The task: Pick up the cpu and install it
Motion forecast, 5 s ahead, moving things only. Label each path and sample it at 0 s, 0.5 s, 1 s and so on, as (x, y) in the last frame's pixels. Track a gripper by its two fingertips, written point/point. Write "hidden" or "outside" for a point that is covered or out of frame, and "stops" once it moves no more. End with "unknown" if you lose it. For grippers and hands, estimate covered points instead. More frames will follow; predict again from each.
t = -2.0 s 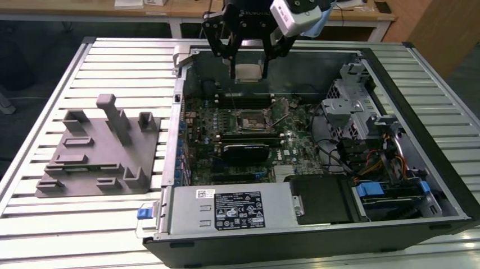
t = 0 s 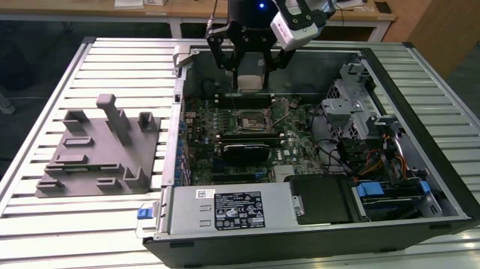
silver square CPU: (250, 83) (251, 84) (252, 85) (253, 86) (255, 87) (257, 88) stops
gripper: (261, 97)/(237, 98) (262, 98)/(238, 99) (263, 99)/(240, 100) (264, 100)/(241, 100) (265, 100)/(242, 101) (266, 101)/(244, 102) stops

